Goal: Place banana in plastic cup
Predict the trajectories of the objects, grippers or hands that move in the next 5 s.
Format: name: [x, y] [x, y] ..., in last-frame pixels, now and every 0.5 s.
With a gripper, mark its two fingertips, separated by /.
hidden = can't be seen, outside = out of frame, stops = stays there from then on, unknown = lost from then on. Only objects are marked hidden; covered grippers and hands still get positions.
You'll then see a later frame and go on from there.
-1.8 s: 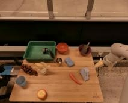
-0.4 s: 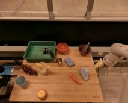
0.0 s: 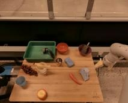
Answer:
robot's right gripper: [95, 66]/[108, 68] [89, 64]/[102, 64] [82, 60]/[93, 58] [69, 60]/[79, 55] [61, 62]/[71, 56] [62, 62]/[72, 55] [55, 61]/[64, 53] [46, 62]/[53, 53] [37, 67]/[42, 57] [35, 68]/[40, 58] [35, 69]/[39, 60]

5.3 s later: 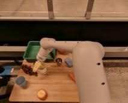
yellow banana: [42, 65] [42, 65] [42, 67] [42, 68] [42, 68] [42, 66] [43, 63] [41, 60] [38, 59] [34, 59] [30, 62]
robot's right gripper: [34, 70]/[39, 61] [34, 70]/[38, 62] [34, 69]/[36, 63] [35, 66]/[35, 65] [35, 65]/[35, 65] [36, 63]/[36, 63] [36, 61]/[36, 61] [34, 58]/[34, 57] [31, 57]/[31, 56] [26, 57]/[26, 56] [21, 60]/[21, 59]

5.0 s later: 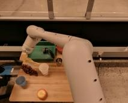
yellow banana: [30, 62] [30, 63] [25, 66] [21, 68] [19, 71] [17, 73] [18, 76] [21, 76] [23, 77] [23, 78] [23, 78]
robot's right gripper: [21, 60]/[21, 59] [21, 60]/[21, 60] [17, 63]/[17, 62] [13, 65]/[13, 64] [7, 69]/[7, 68] [3, 73]/[3, 72] [7, 74]/[7, 73] [12, 75]/[12, 74] [14, 78]/[14, 72] [14, 79]/[13, 70] [14, 77]/[13, 68]

